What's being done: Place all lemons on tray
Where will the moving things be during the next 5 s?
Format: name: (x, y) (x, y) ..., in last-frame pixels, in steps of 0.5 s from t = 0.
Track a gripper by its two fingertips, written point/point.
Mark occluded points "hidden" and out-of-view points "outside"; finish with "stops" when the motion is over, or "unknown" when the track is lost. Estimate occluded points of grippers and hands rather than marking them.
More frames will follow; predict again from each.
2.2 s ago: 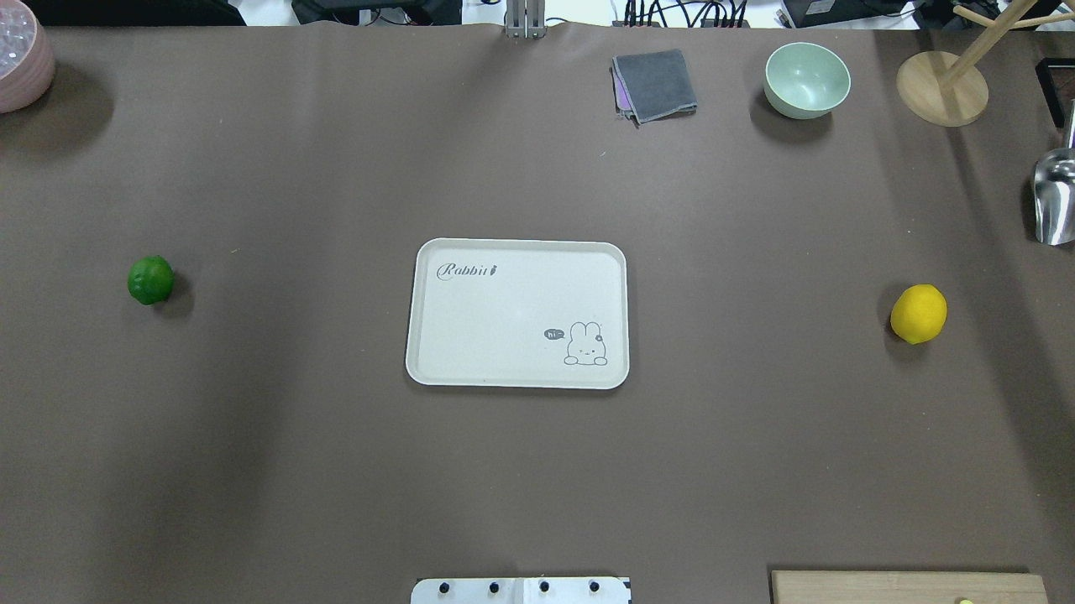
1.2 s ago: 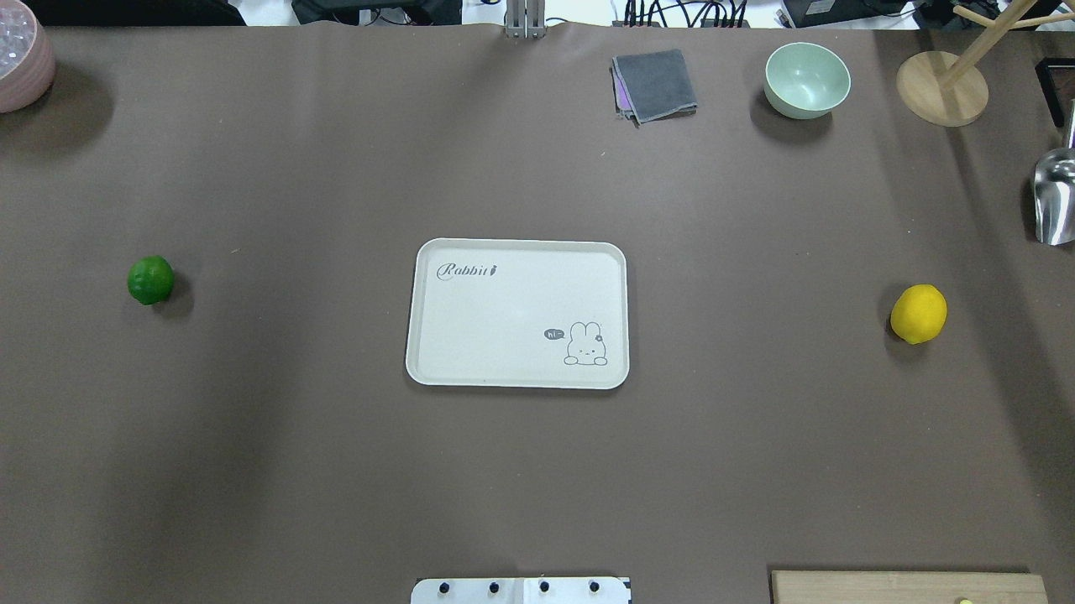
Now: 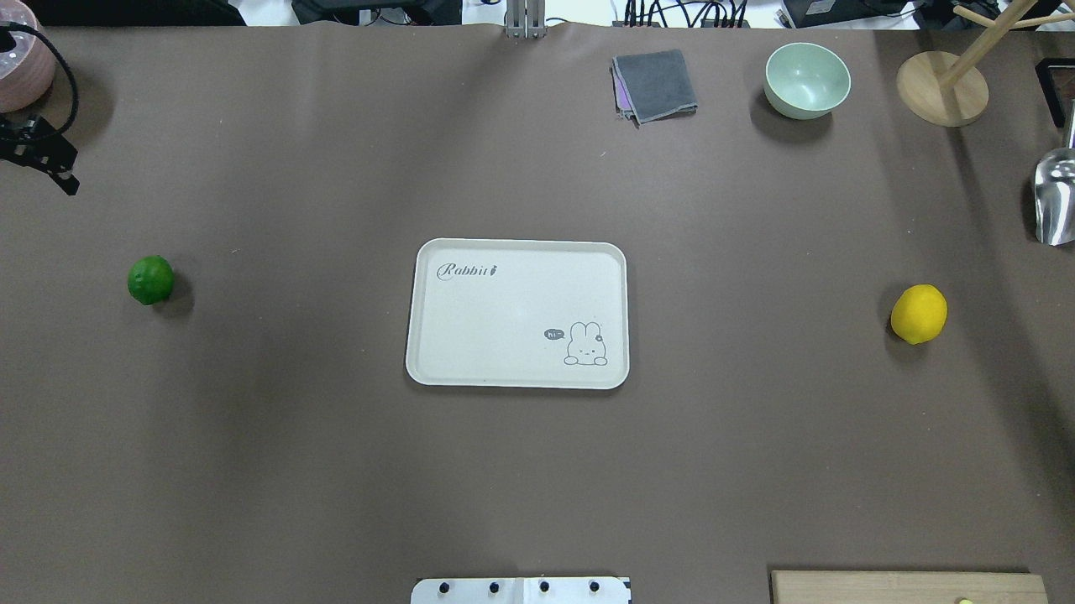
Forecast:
green lime-like lemon: (151, 280) (151, 280) (151, 280) (151, 280) (151, 280) (151, 278) (149, 243) (161, 173) (288, 192) (397, 235) (444, 265)
yellow lemon: (919, 314) (919, 314) (919, 314) (919, 314) (919, 314) (919, 314) (919, 314) (919, 314) (910, 310) (839, 291) (743, 288)
robot's left gripper: outside/(71, 191) (59, 210)/(128, 207) (97, 255)/(162, 252) (116, 279)/(177, 275) (122, 283)/(174, 280) (140, 282)/(172, 281) (130, 243)/(168, 241) (139, 177)/(182, 176) (269, 195)/(312, 189) (390, 251)/(427, 241) (440, 277)/(473, 268)
robot's right gripper: outside (1040, 242)/outside (953, 244)/(1016, 274) (917, 254)/(980, 279) (907, 270)/(969, 293) (896, 279)/(957, 301) (887, 288)/(948, 310) (881, 300)/(941, 323) (884, 308)/(926, 324) (829, 290)/(872, 303) (702, 279)/(744, 284)

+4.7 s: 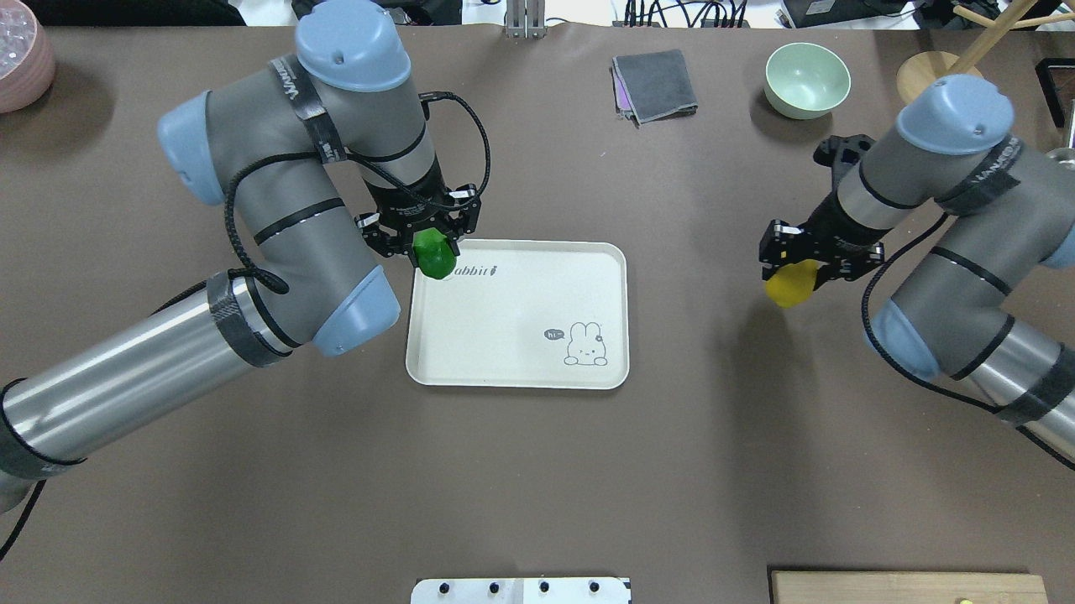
green lime-like lemon: (435, 253) (452, 274) (463, 286) stops
yellow lemon: (793, 279) (705, 296) (630, 308) (586, 305) (576, 306) stops
robot's left gripper: (418, 261)/(453, 251) (446, 289)/(478, 280) (448, 294)/(480, 285) (425, 273)/(484, 256) (310, 210)/(378, 200) (165, 199)/(232, 202) (29, 200)/(94, 202) outside outside outside outside
robot's right gripper: (770, 278)/(812, 288) (661, 291)/(703, 292) (605, 313)/(647, 311) (554, 304)/(596, 302) (543, 301)/(603, 299) (625, 234)/(689, 238) (776, 188)/(848, 180) (1004, 158)/outside outside outside outside

